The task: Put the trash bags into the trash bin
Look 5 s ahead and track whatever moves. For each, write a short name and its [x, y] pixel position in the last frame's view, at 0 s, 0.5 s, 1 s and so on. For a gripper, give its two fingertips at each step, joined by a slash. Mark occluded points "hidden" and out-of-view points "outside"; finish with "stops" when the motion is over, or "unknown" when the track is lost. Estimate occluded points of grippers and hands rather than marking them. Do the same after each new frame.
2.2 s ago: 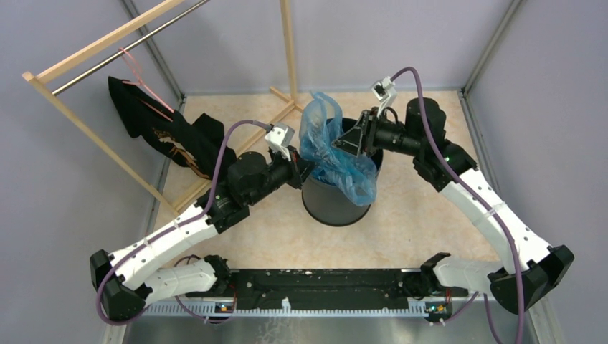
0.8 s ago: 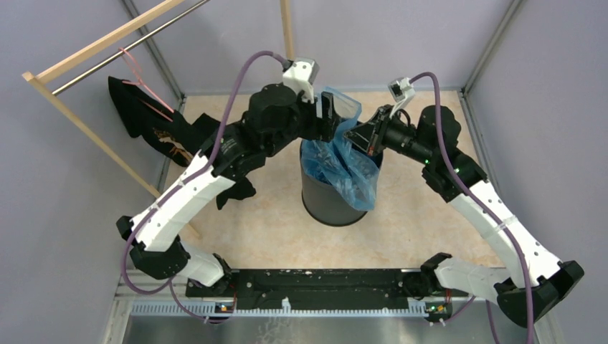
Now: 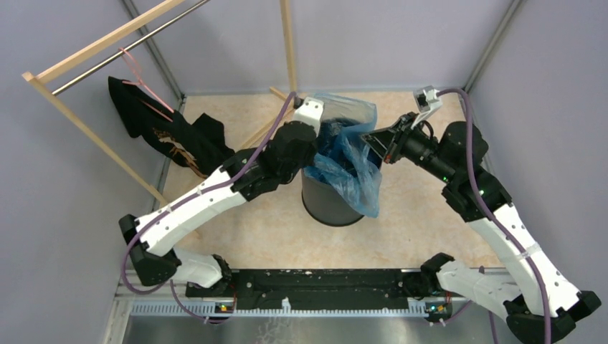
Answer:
blue trash bag: [345, 153] [342, 158] [347, 161] [336, 158] [333, 159] [335, 160] [344, 157] stops
robot's left gripper: [310, 141]/[310, 141] [318, 152]/[318, 152] [351, 158]/[351, 158] [321, 151]/[321, 151] [288, 143]/[288, 143] [286, 171]/[286, 171] [306, 173]/[306, 173] [307, 176]/[307, 176] [307, 172]/[307, 172] [307, 172]/[307, 172] [300, 163]/[307, 164]
robot's right gripper: [362, 134]/[362, 134] [356, 149]/[356, 149] [352, 150]/[352, 150] [345, 153]/[345, 153] [379, 140]/[379, 140] [385, 150]/[385, 150] [386, 149]/[389, 149] [390, 132]/[419, 129] [305, 174]/[321, 159] [325, 186]/[330, 182] [333, 211]/[336, 209]

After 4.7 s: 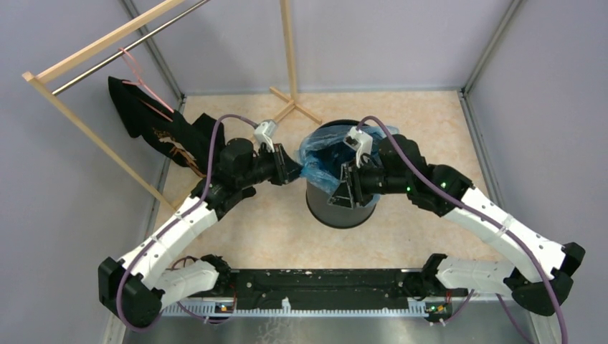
robot's left gripper: [305, 169]/[307, 169] [289, 159]/[307, 164] [280, 123]/[306, 131] [291, 120]/[316, 127] [299, 117]/[312, 120] [305, 115]/[307, 115] [309, 134]/[309, 134] [310, 115]/[311, 116] [307, 131]/[307, 131] [282, 140]/[301, 145] [261, 144]/[287, 151]
robot's right gripper: [328, 201]/[332, 198] [337, 215]/[339, 214] [353, 213]/[359, 209] [396, 171]/[424, 171] [386, 137]/[401, 139] [389, 135]/[389, 135] [388, 146]/[388, 146] [387, 137]/[387, 137] [386, 157]/[386, 157] [395, 144]/[411, 145] [352, 138]/[368, 131]

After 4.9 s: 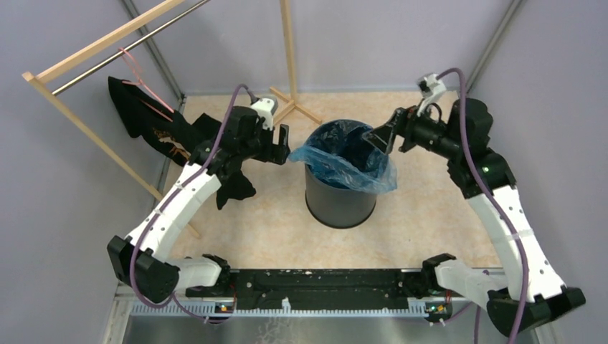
dark grey trash bin: [344, 173] [344, 173] [344, 173] [345, 172] [349, 158] stops
robot's left gripper: [264, 144]/[289, 151] [252, 125]/[282, 132] [281, 125]/[306, 132] [275, 146]/[297, 151] [286, 156]/[305, 158] [300, 162]/[313, 162] [304, 177]/[313, 176] [302, 174]/[312, 174] [308, 174]/[314, 173] [310, 176]/[314, 175] [308, 177]/[309, 177]
robot's right gripper: [363, 134]/[382, 126] [318, 165]/[326, 160] [310, 192]/[316, 187] [302, 207]/[313, 196] [311, 218]/[326, 203] [315, 205]/[333, 191] [360, 148]/[386, 142] [398, 139]/[406, 150] [390, 151]/[392, 155] [386, 168]/[386, 168] [389, 173]/[391, 175]

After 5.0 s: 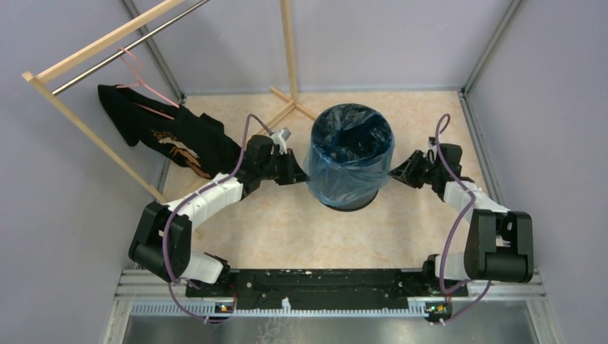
blue trash bag: [351, 155] [353, 152] [352, 153] [349, 158] [347, 169] [346, 169] [342, 169] [342, 168] [340, 169] [344, 168] [374, 155]
dark grey trash bin: [350, 157] [350, 157] [349, 157] [348, 161] [345, 173] [345, 173] [343, 173] [341, 173] [340, 173] [342, 173] [372, 159]
robot's left gripper: [307, 177]/[308, 177] [292, 175]/[302, 176] [286, 169]/[299, 170] [285, 167]/[298, 168] [286, 165]/[300, 166] [278, 164]/[299, 168] [279, 164]/[299, 168] [279, 167]/[300, 170] [274, 171]/[296, 173] [284, 186]/[304, 185] [313, 185]/[334, 186]
robot's right gripper: [390, 173]/[393, 175] [400, 119]/[424, 124] [367, 131]/[387, 130] [332, 168]/[340, 164] [332, 185]/[343, 178] [331, 173]/[354, 161] [329, 195]/[350, 184] [323, 201]/[343, 191] [318, 180]/[340, 170] [322, 163]/[347, 151] [370, 171]/[394, 154]

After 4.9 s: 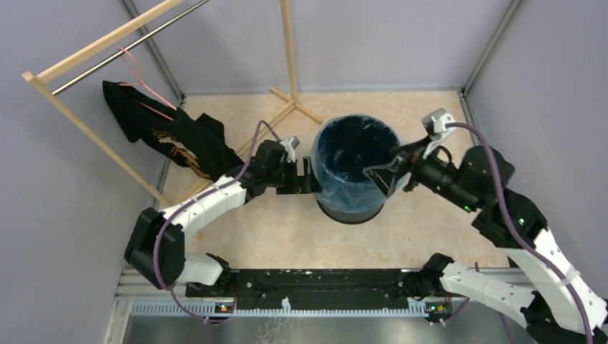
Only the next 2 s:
blue trash bag: [357, 163] [420, 130] [439, 124] stops
dark grey trash bin: [355, 167] [417, 137] [438, 128] stops
robot's left gripper: [301, 190]/[322, 189] [364, 156]/[386, 157] [395, 156]/[416, 160] [343, 141]/[365, 156] [290, 119]/[314, 144]
robot's right gripper: [362, 167]/[386, 150] [387, 180]/[412, 165] [411, 180]/[437, 169] [431, 168]/[461, 160] [448, 160]/[476, 149]

